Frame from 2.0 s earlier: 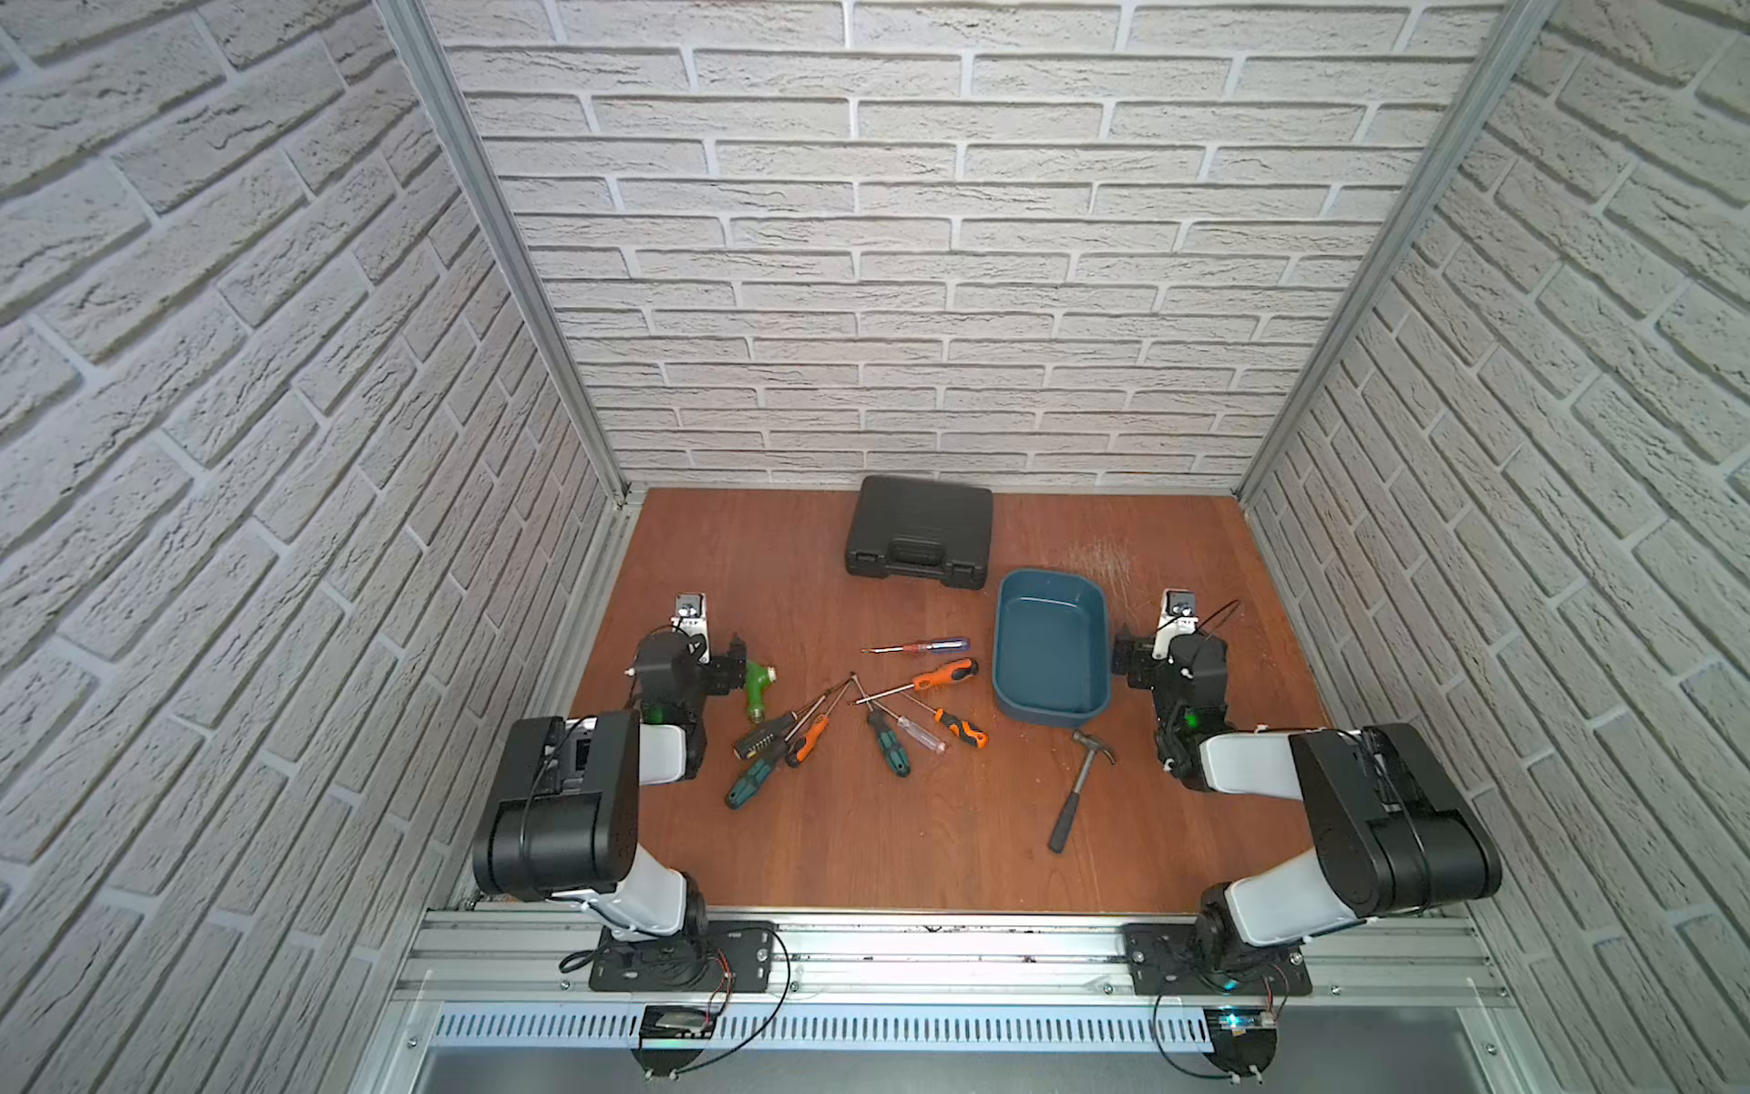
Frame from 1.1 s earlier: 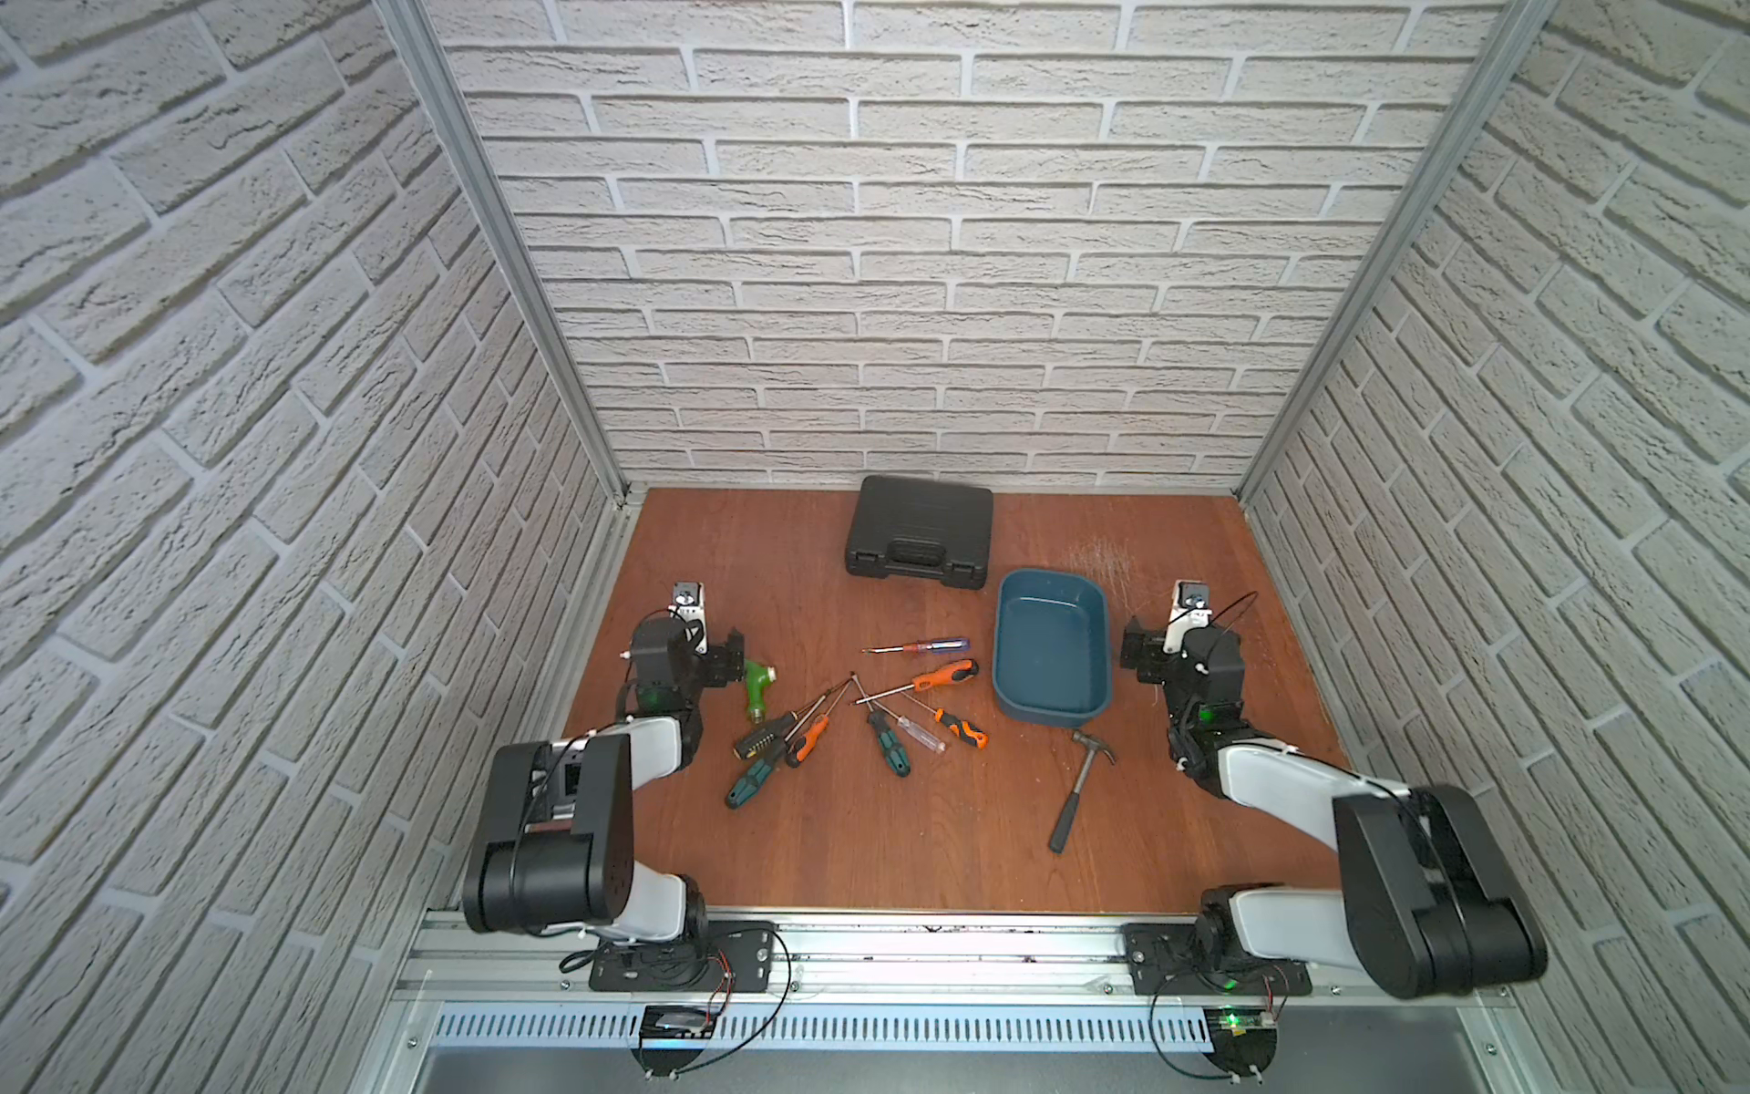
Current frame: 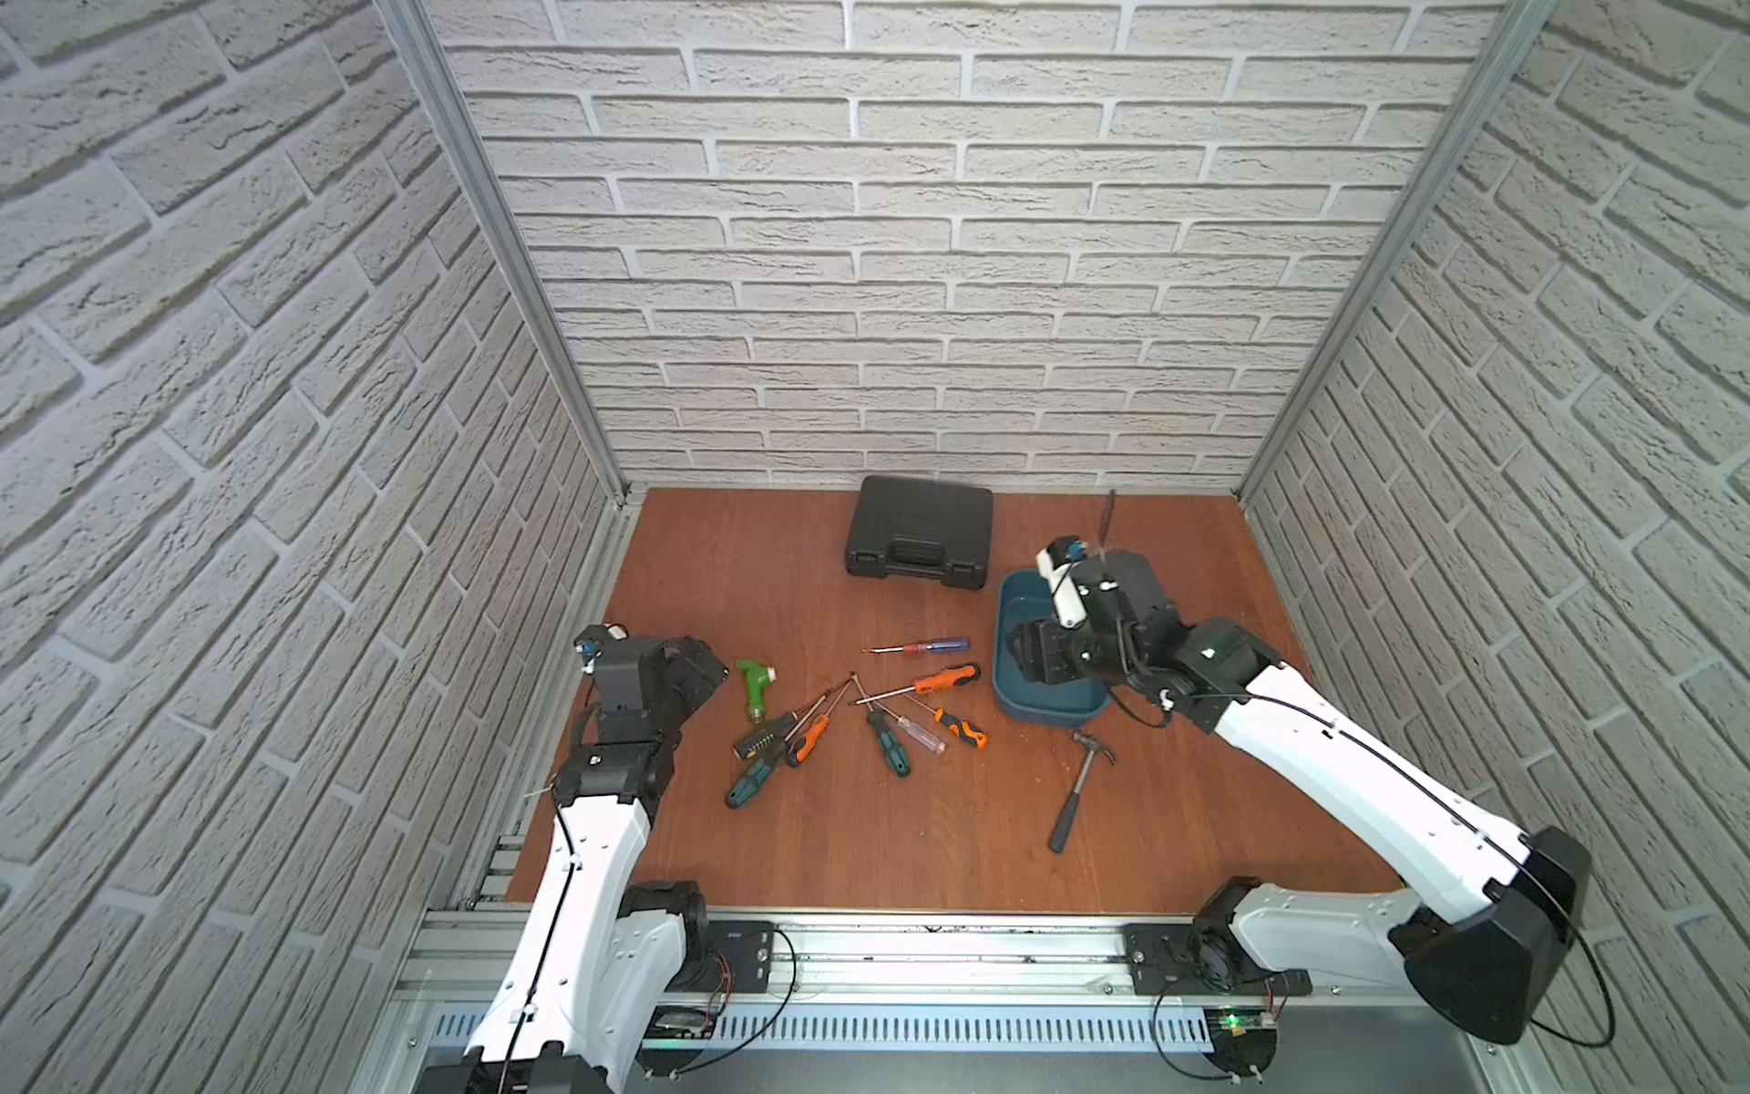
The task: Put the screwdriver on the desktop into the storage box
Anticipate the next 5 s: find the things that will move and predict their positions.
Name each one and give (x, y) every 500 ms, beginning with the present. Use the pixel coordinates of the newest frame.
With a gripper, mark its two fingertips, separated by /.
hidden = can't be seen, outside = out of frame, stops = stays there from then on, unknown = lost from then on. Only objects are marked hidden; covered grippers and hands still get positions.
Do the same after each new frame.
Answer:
small green and black screwdriver: (883, 730) (883, 730) (883, 730) (883, 730) (883, 730) (848, 738) (872, 722) (880, 665) hidden (1030, 653) (1028, 659)
robot's left gripper: (655, 699)/(705, 648) (682, 692)/(730, 643) (678, 695)/(725, 644) (679, 696)/(726, 645) (678, 703)/(727, 652) (674, 698)/(724, 647) (671, 702)/(722, 651) (672, 704)/(728, 659) (662, 718)/(721, 673) stops
robot's right gripper: (1006, 643)/(1054, 632) (905, 721)/(936, 685) (870, 757)/(909, 730) (872, 762)/(900, 743) (879, 763)/(896, 752) (836, 773)/(853, 764) (858, 752)/(877, 745) (869, 685)/(889, 680) (1001, 662)/(1022, 666) (1019, 668)/(1039, 671) (1013, 680)/(1036, 682)

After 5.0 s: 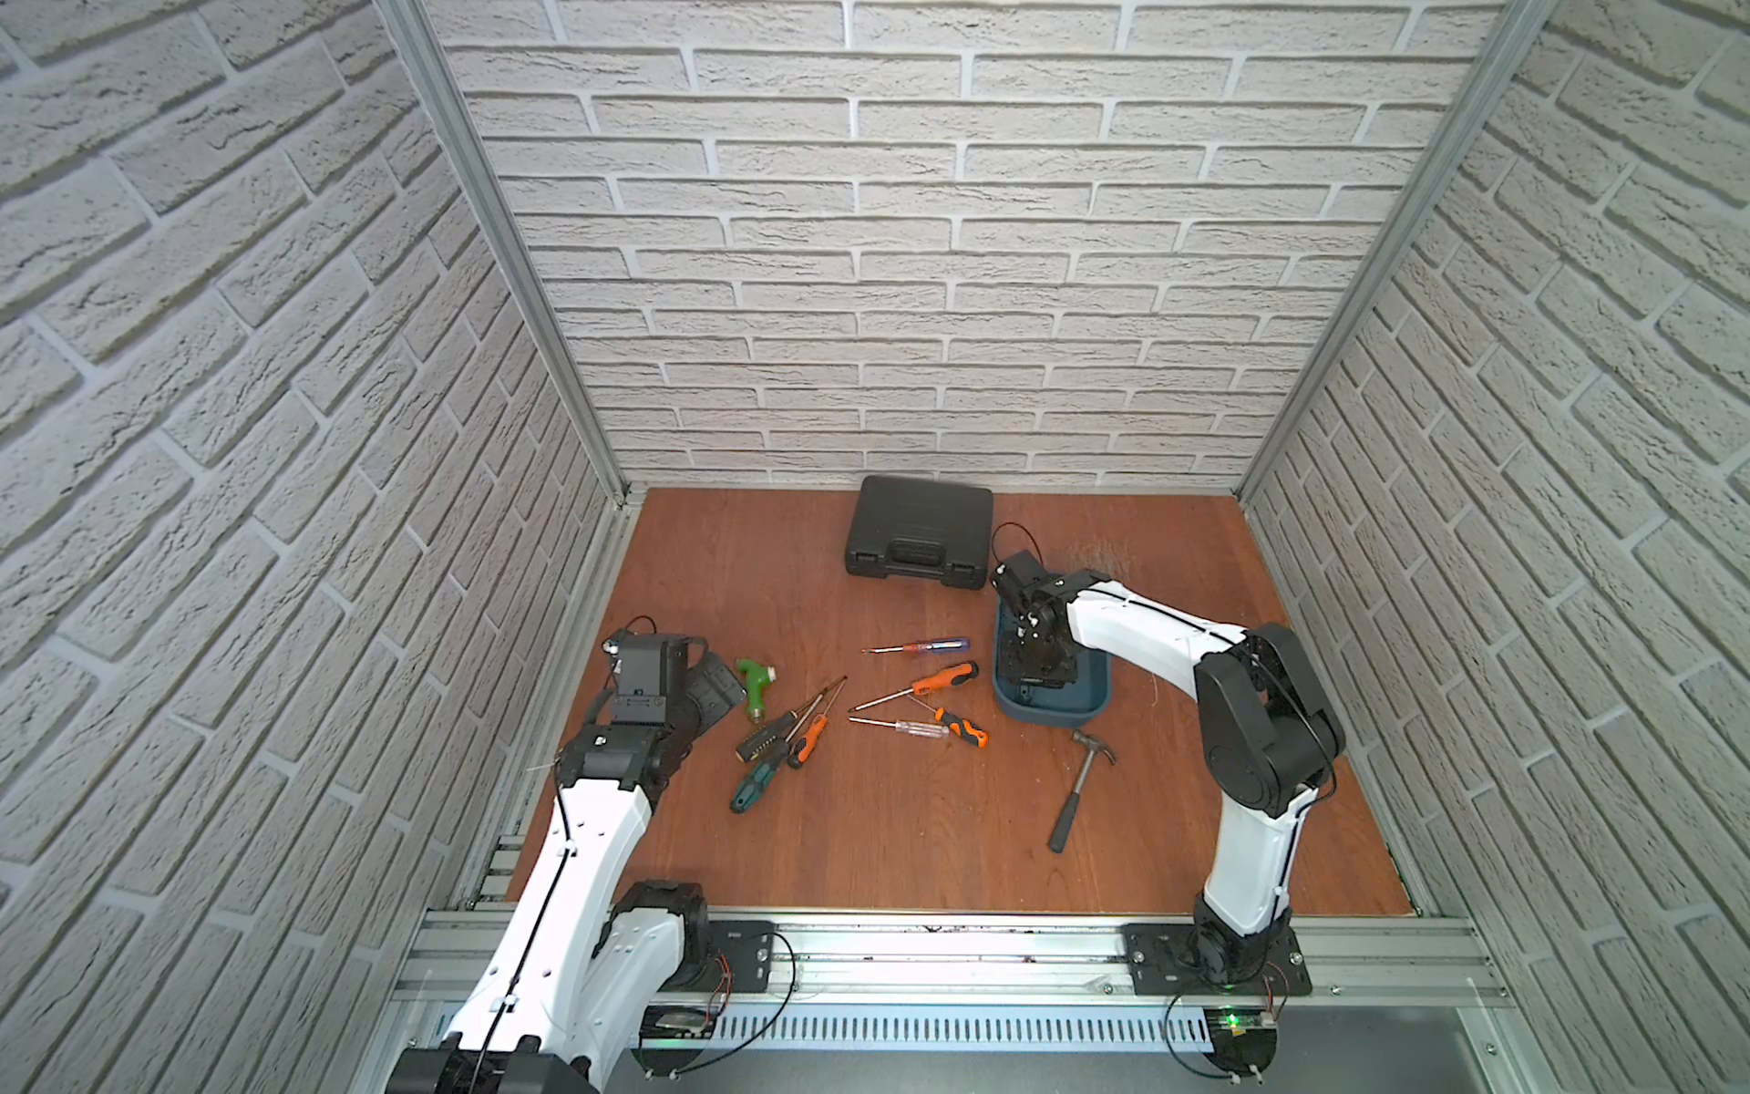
large green and black screwdriver: (771, 758) (771, 758) (771, 758) (771, 758) (771, 759) (771, 760) (771, 760) (789, 755) (796, 732) (879, 656) (1021, 626)
robot's left gripper: (669, 725)/(726, 676) (683, 729)/(743, 689) (732, 756)/(797, 747) (737, 785)/(784, 780) (734, 783)/(779, 778) (744, 786)/(783, 784) (753, 786)/(784, 787) (773, 770)/(794, 774) (766, 758)/(786, 765) (845, 661)/(867, 664) (1036, 633)/(1056, 639)
robot's right gripper: (1014, 680)/(1035, 682) (1007, 640)/(1042, 643) (1018, 635)/(1048, 640) (1016, 636)/(1046, 640) (1018, 643)/(1047, 647) (1018, 645)/(1046, 649) (1020, 644)/(1047, 648) (1022, 650)/(1049, 654) (1026, 654)/(1052, 657) (1063, 636)/(1089, 644) (1148, 655)/(1174, 672)

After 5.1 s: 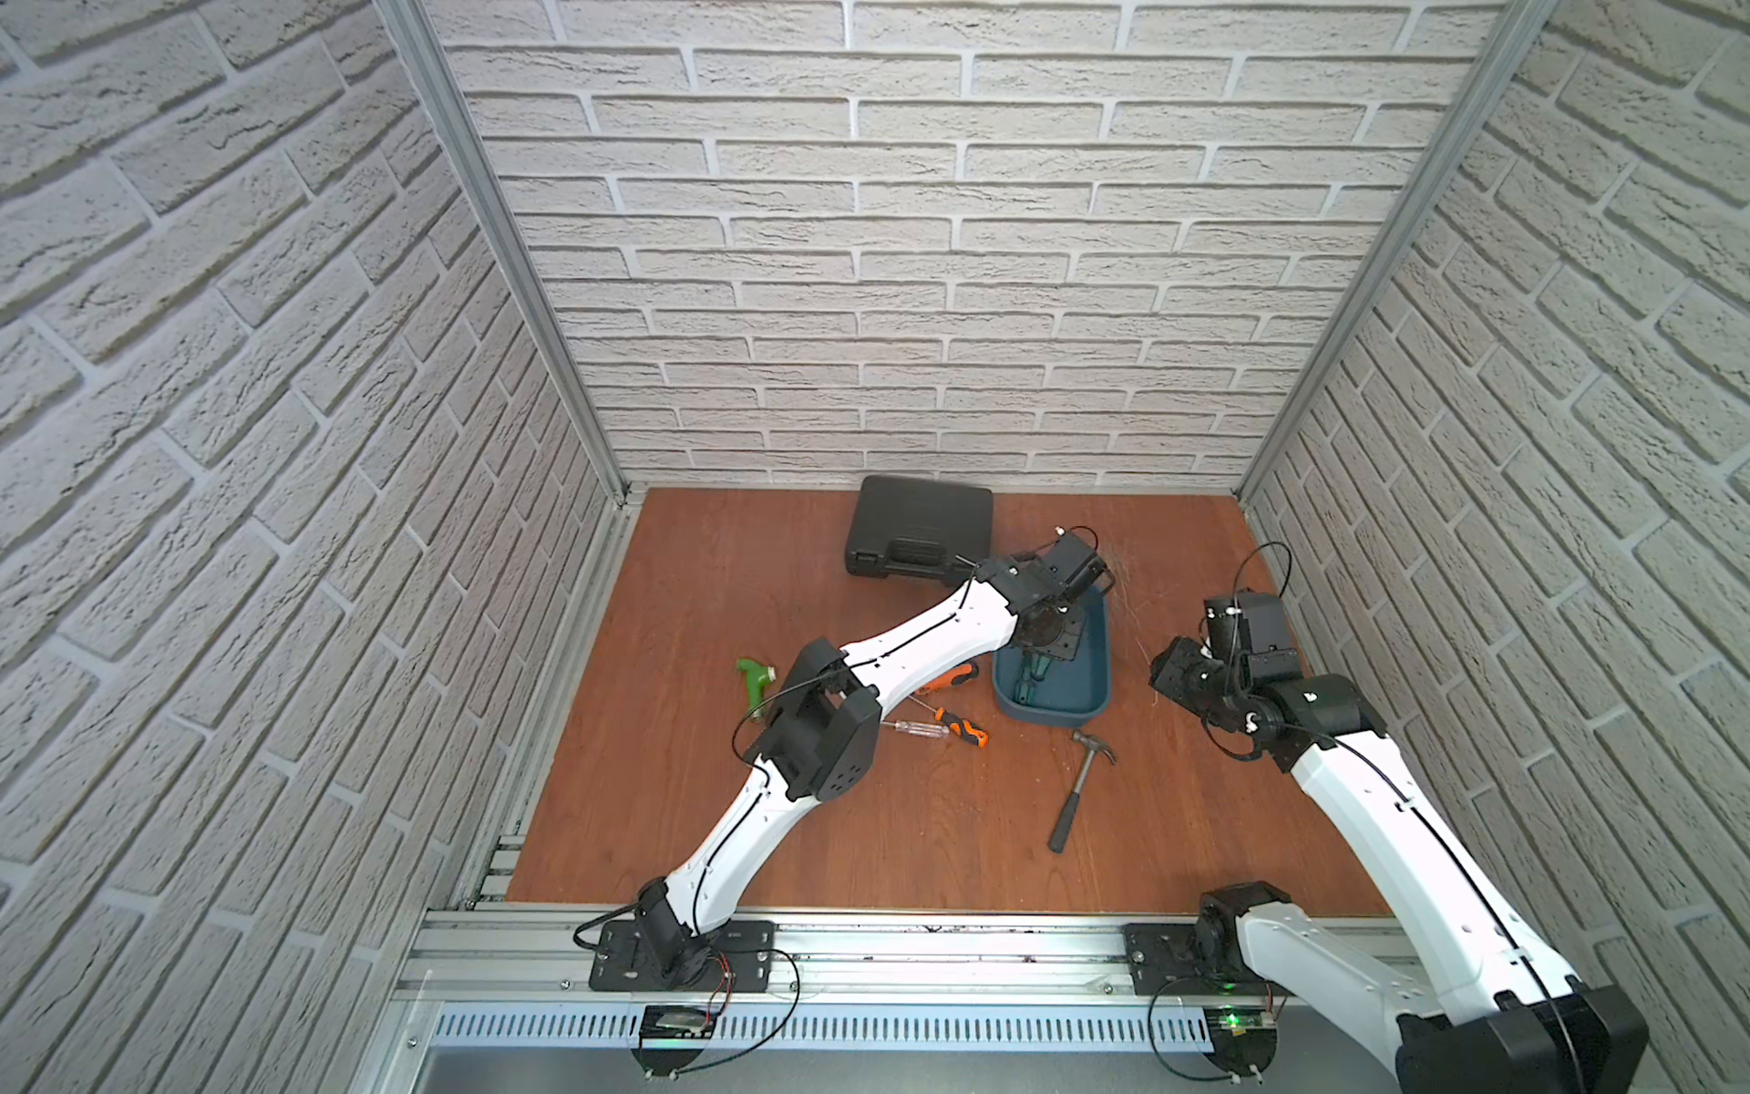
large green and black screwdriver: (1050, 624) (1055, 645) (1068, 656) (1075, 659) (1075, 659) hidden hidden (1075, 659) (1075, 659) hidden hidden
short orange and black screwdriver: (954, 722) (954, 722) (954, 722) (954, 722) (954, 722) (954, 722) (954, 722) (954, 721) (952, 716) (951, 697) (970, 690)
robot's left gripper: (1044, 635)/(1064, 640) (1047, 657)/(1067, 661) (1049, 670)/(1080, 674) (1043, 649)/(1077, 656) (936, 594)/(971, 591) (825, 630)/(854, 615) (815, 632)/(843, 616) stops
robot's right gripper: (1154, 664)/(1181, 681) (1155, 674)/(1182, 691) (1149, 676)/(1177, 693) (1138, 663)/(1167, 679) (1035, 658)/(1063, 658) (959, 728)/(982, 713) (954, 730)/(973, 714) (955, 740)/(970, 727) (958, 740)/(970, 728) (960, 727)/(973, 715) (969, 719)/(983, 709)

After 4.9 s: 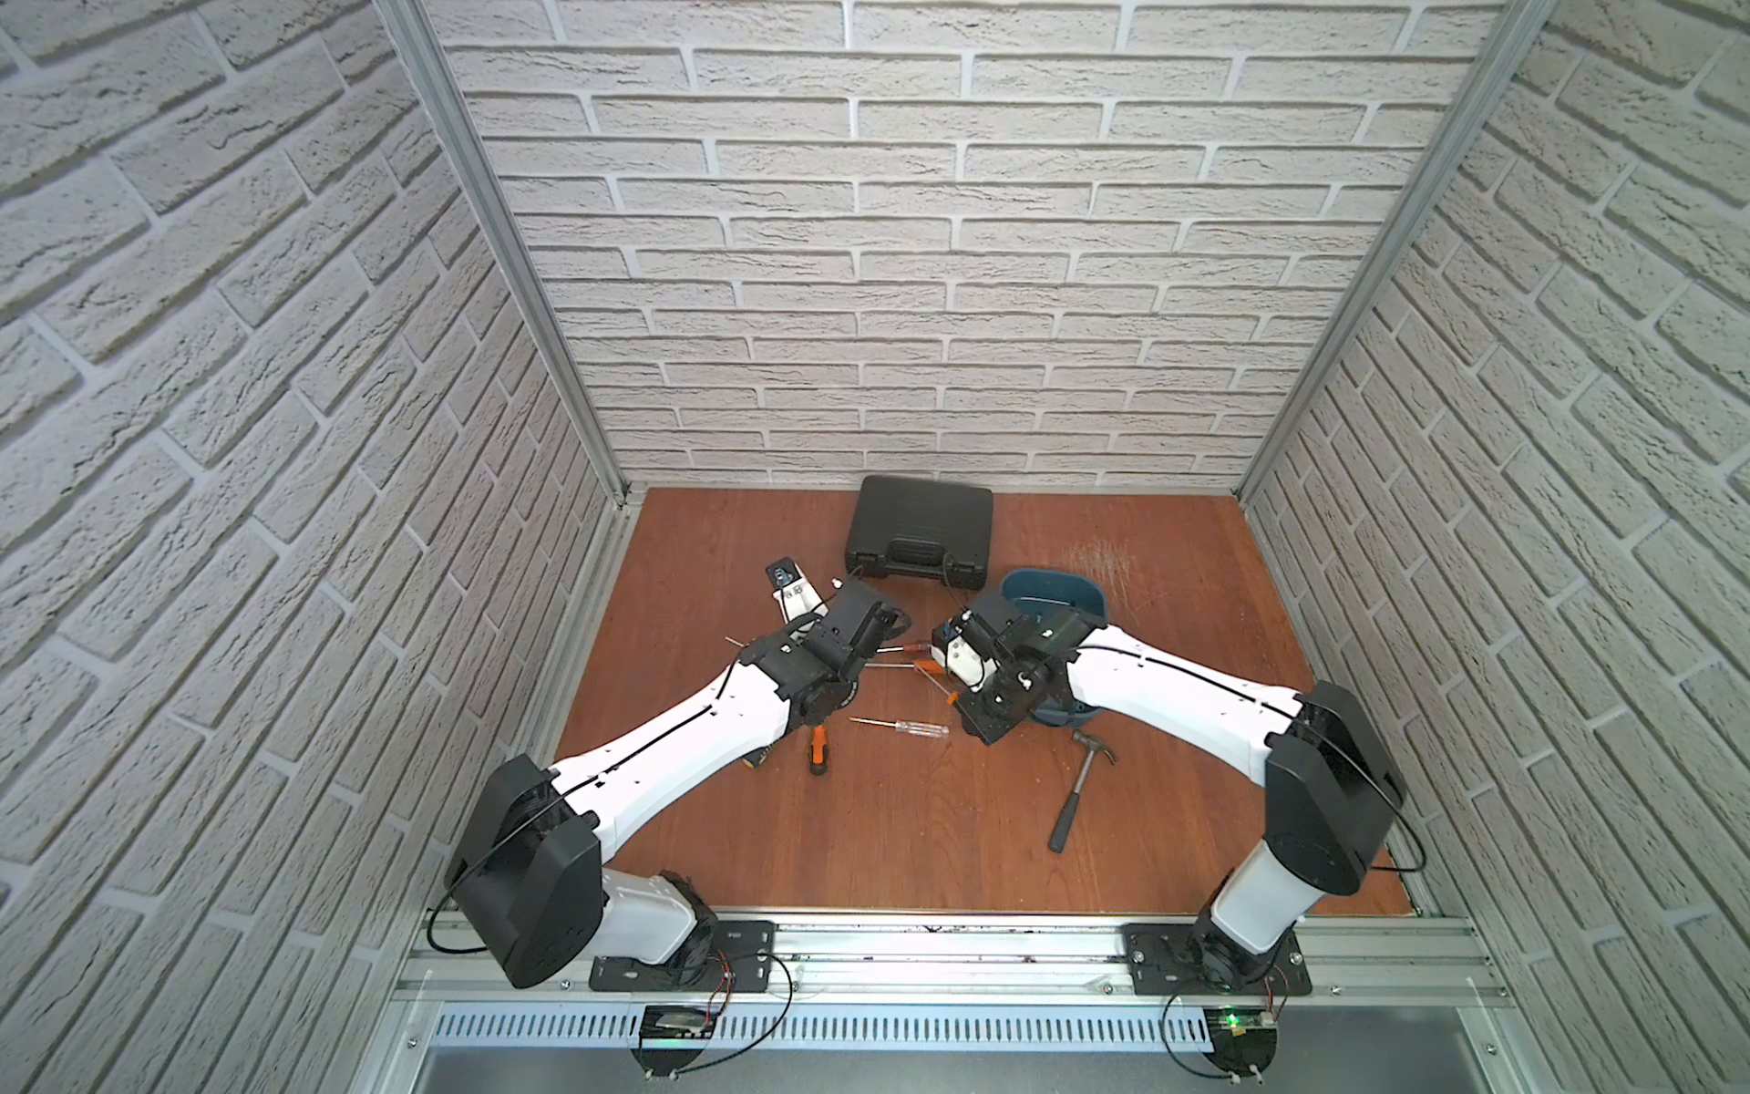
short orange and black screwdriver: (954, 695) (1051, 667) (1055, 677) stops
medium orange screwdriver: (818, 730) (818, 730) (818, 730) (818, 730) (818, 730) (819, 730) (820, 730) (826, 722) (879, 678) (1023, 621) (1036, 654)
robot's left gripper: (809, 635)/(835, 621) (801, 636)/(826, 621) (800, 637)/(826, 622) (797, 640)/(822, 625) (773, 669)/(809, 652) (805, 748)/(848, 742) (810, 755)/(839, 750) (812, 754)/(834, 750) (870, 675)/(889, 674) (1024, 631)/(1044, 634) (1037, 670)/(1056, 673)
robot's right gripper: (966, 730)/(980, 720) (1041, 676)/(1059, 679) (1047, 677)/(1064, 681) (1039, 681)/(1073, 688) (1046, 647)/(1080, 655) (1050, 657)/(1084, 665) (1051, 661)/(1085, 668) (1051, 661)/(1085, 668) (1066, 652)/(1100, 661) (1133, 637)/(1166, 652) (1140, 653)/(1173, 669)

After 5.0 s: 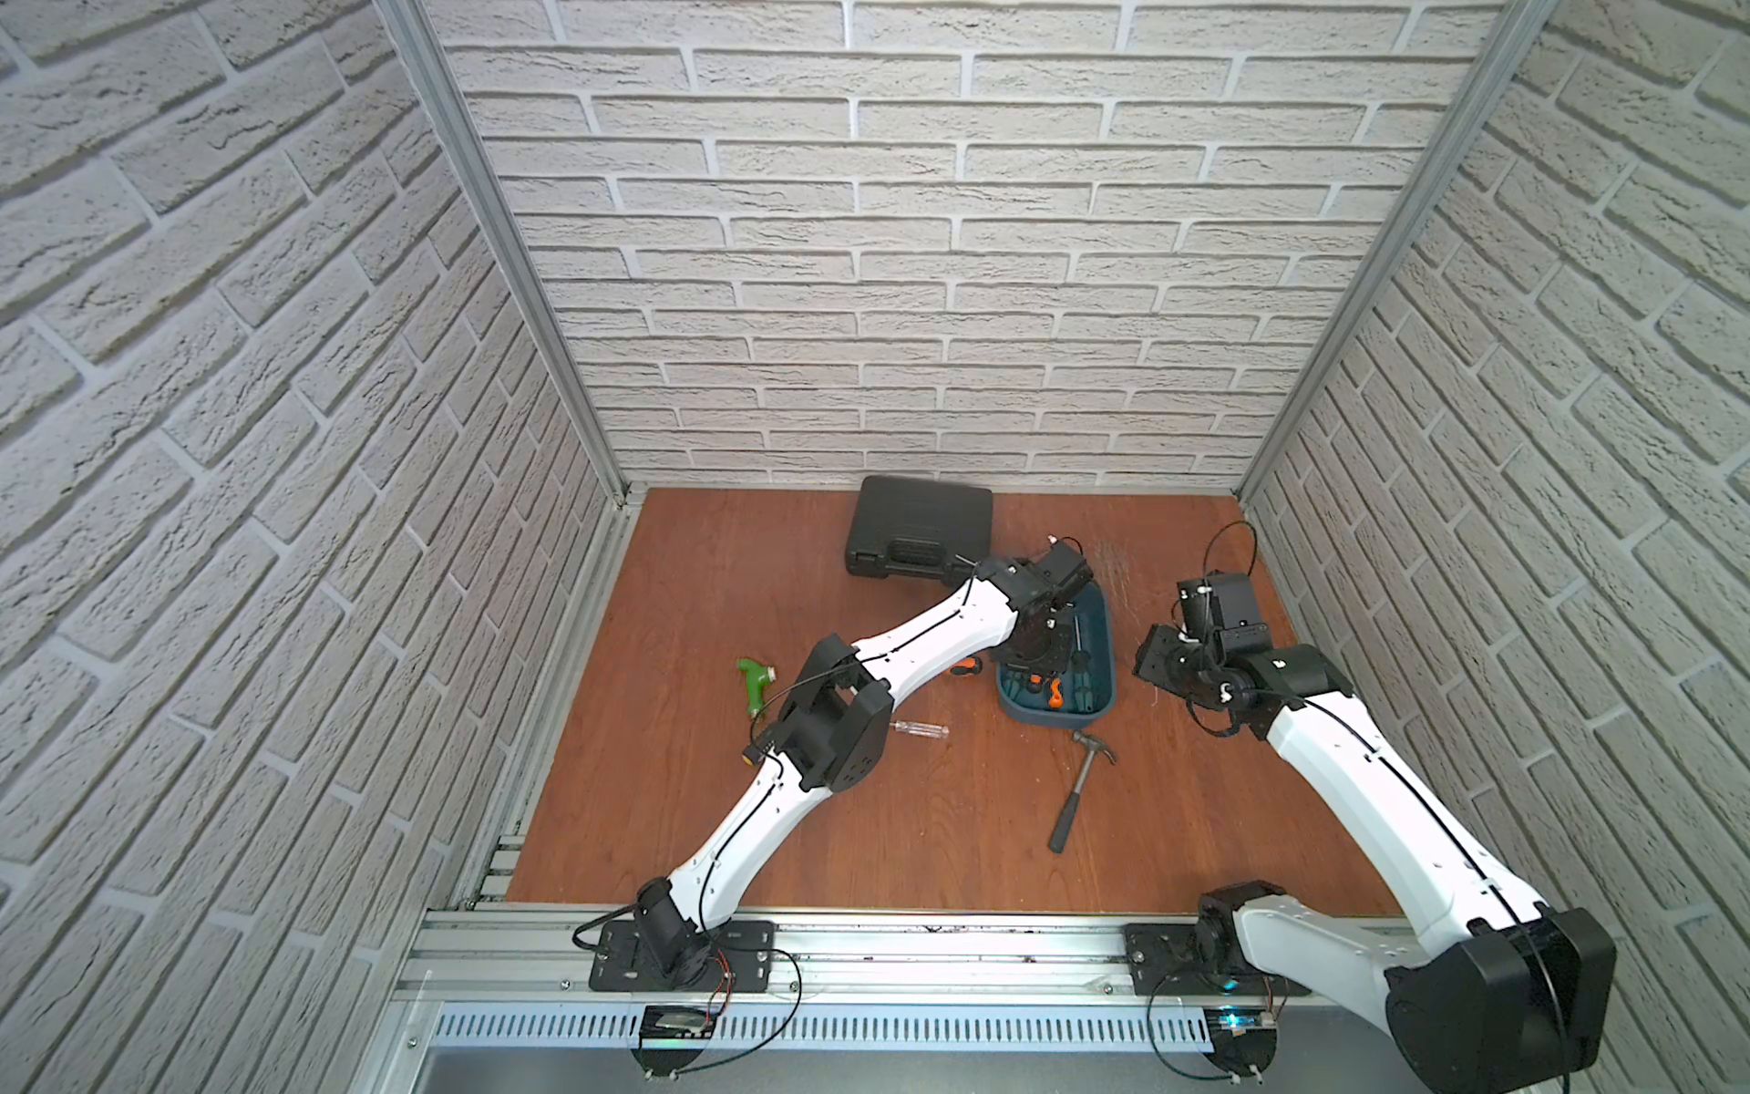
clear-handled screwdriver: (905, 725) (905, 725) (905, 725) (905, 725) (905, 725) (905, 725) (904, 724) (902, 722) (935, 672) (1034, 647) (1033, 656)
robot's left gripper: (1037, 670)/(1056, 673) (1027, 669)/(1065, 674) (944, 597)/(984, 592) (781, 654)/(813, 628) (730, 697)/(756, 662) (703, 731)/(724, 693) stops
robot's right gripper: (1140, 653)/(1173, 669) (1134, 652)/(1167, 667) (1058, 642)/(1087, 645) (919, 716)/(939, 699) (913, 740)/(926, 715) (913, 741)/(921, 721) (916, 738)/(920, 728) (912, 738)/(917, 728) (925, 682)/(933, 674) (1038, 661)/(1050, 662) (1030, 675)/(1041, 677)

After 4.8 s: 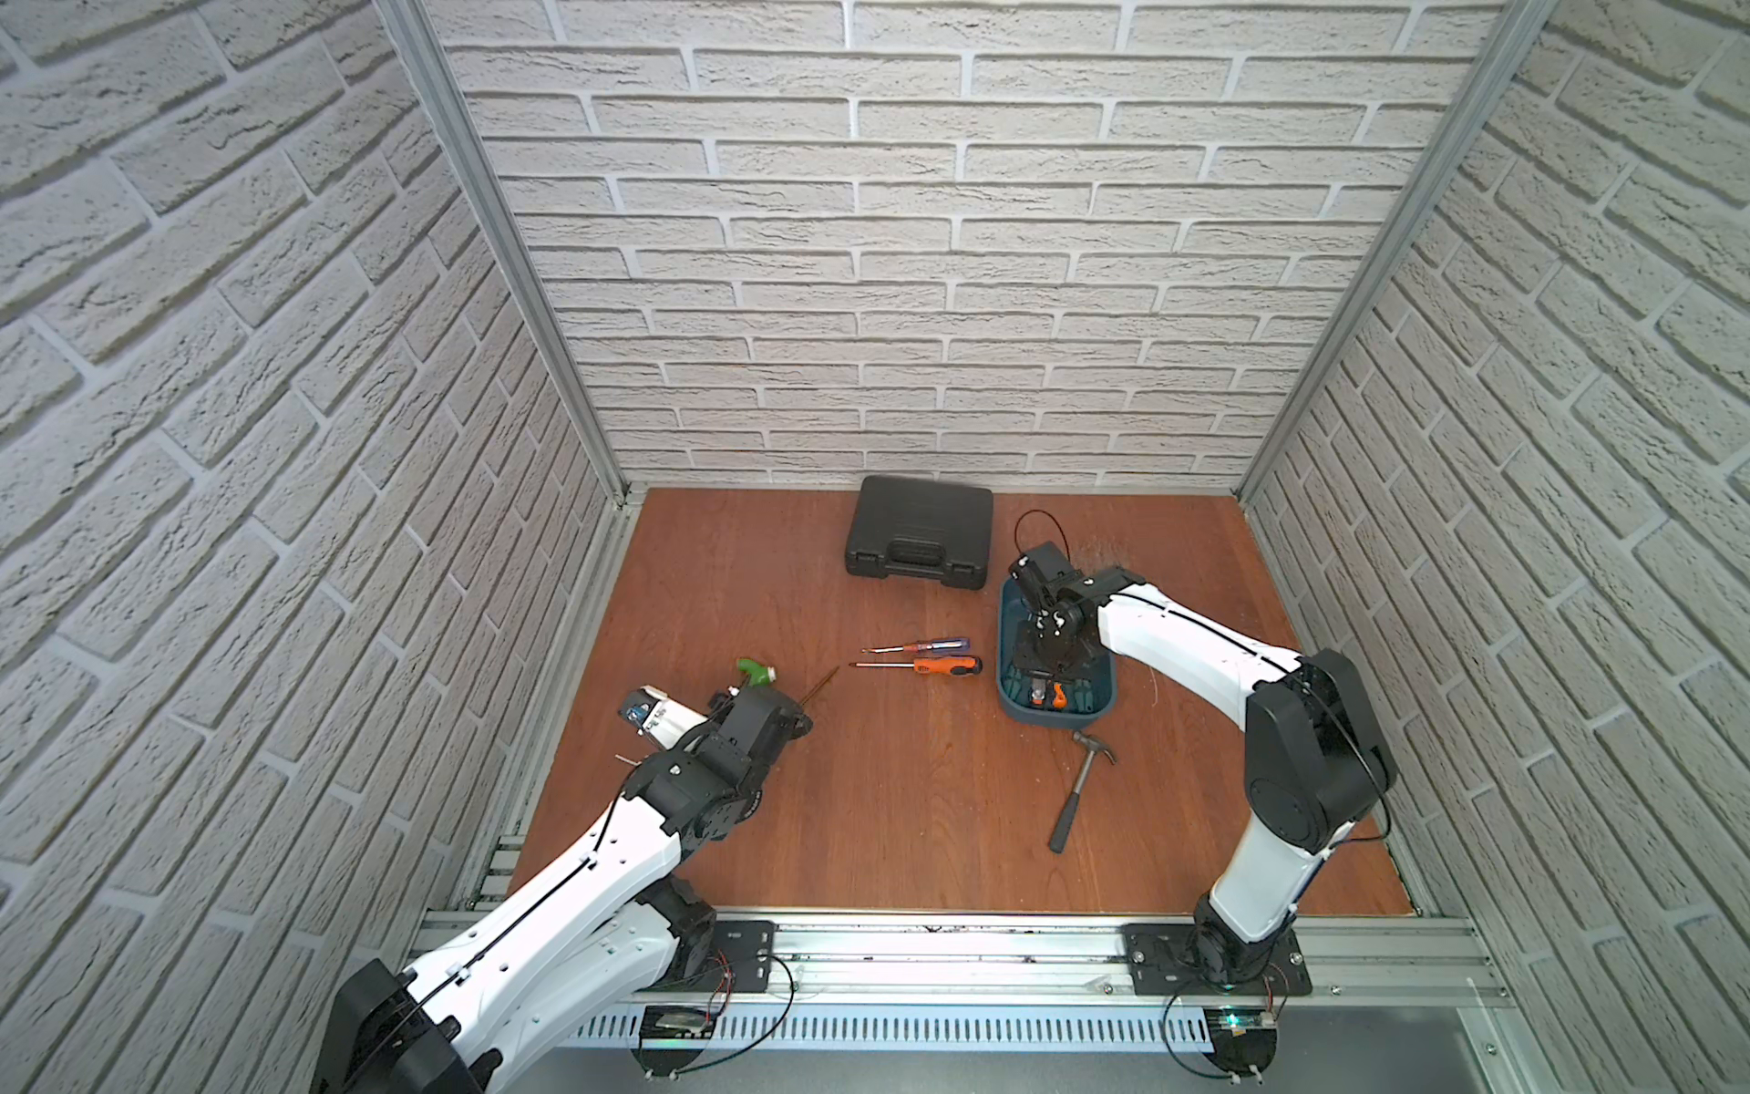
black screwdriver with yellow cap: (785, 722) (785, 722) (785, 722) (785, 722) (785, 722) (787, 722) (793, 719) (793, 719) (820, 683) (946, 607) (1061, 629)
robot's left gripper: (699, 738)/(723, 701) (699, 739)/(722, 702) (704, 705)/(738, 674) (738, 725)/(791, 720) (745, 732)/(801, 733) (771, 732)/(815, 741) (773, 745)/(809, 753) (778, 750)/(801, 750) (795, 719)/(815, 720) (942, 631)/(962, 635) (1036, 642)/(1056, 648)
robot's right gripper: (1033, 670)/(1045, 672) (1026, 679)/(1045, 683) (1025, 647)/(1056, 651) (1037, 639)/(1068, 644) (1038, 638)/(1068, 643) (1039, 639)/(1070, 644) (1039, 640)/(1070, 644) (1040, 639)/(1070, 644) (1042, 638)/(1071, 643) (1101, 592)/(1132, 601) (1140, 625)/(1172, 636)

